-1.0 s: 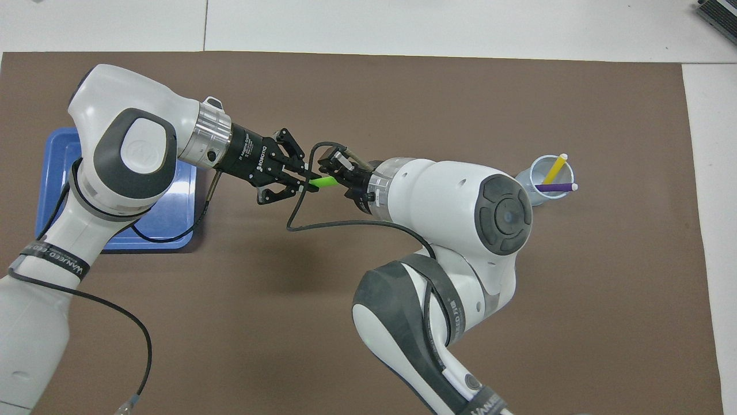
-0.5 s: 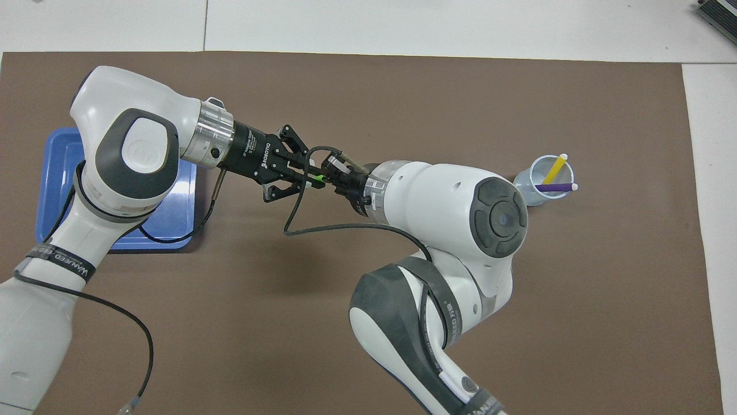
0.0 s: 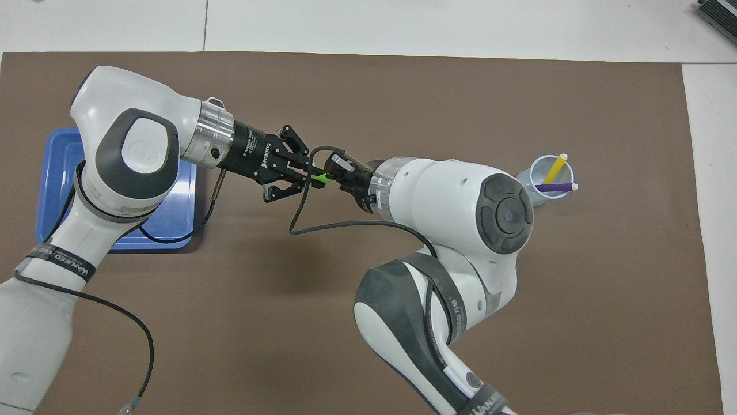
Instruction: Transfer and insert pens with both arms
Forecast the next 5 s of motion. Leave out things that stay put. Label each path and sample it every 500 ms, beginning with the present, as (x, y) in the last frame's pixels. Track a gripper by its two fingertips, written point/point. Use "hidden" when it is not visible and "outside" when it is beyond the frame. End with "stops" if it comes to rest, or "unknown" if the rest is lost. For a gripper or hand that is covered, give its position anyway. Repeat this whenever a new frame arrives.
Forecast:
green pen: (325, 178) (329, 178) (348, 174) (419, 165) (497, 152) (535, 148) (563, 160) (558, 166) (550, 170) (547, 167) (546, 166)
robot's left gripper: (322, 174)/(321, 182) (323, 175)/(322, 184) (321, 163)/(316, 197) (299, 165)/(288, 212) (282, 166)/(263, 211) (243, 168)/(207, 199) (209, 168)/(162, 174) (170, 149)/(116, 147) (123, 144)/(64, 144) (121, 149)/(62, 148) (117, 160)/(53, 156)
robot's right gripper: (348, 181)/(335, 171) (345, 178)/(338, 172) (358, 170)/(351, 165) (442, 155)/(434, 154) (517, 133)/(508, 136) (577, 128)/(568, 132) (576, 153)/(568, 156) (573, 157)/(565, 160) (569, 157)/(560, 160) (585, 151)/(548, 165) (590, 149)/(544, 166)

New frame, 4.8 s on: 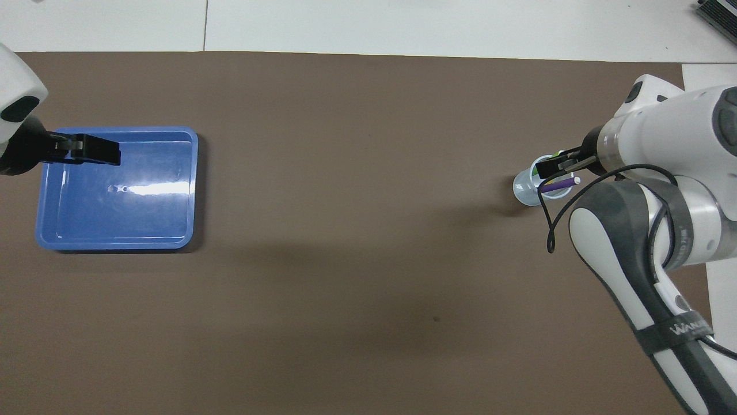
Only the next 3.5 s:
robot's left gripper: (114, 157)/(51, 155) (119, 167)/(55, 159) (121, 180)/(58, 172) (115, 205)/(54, 200) (115, 198)/(50, 192) (111, 198)/(47, 192) stops
robot's right gripper: (591, 149)/(545, 166) (567, 152)/(520, 168) (535, 161)/(485, 170) (599, 169)/(544, 170) (675, 172)/(612, 171) (668, 170)/(606, 169) stops

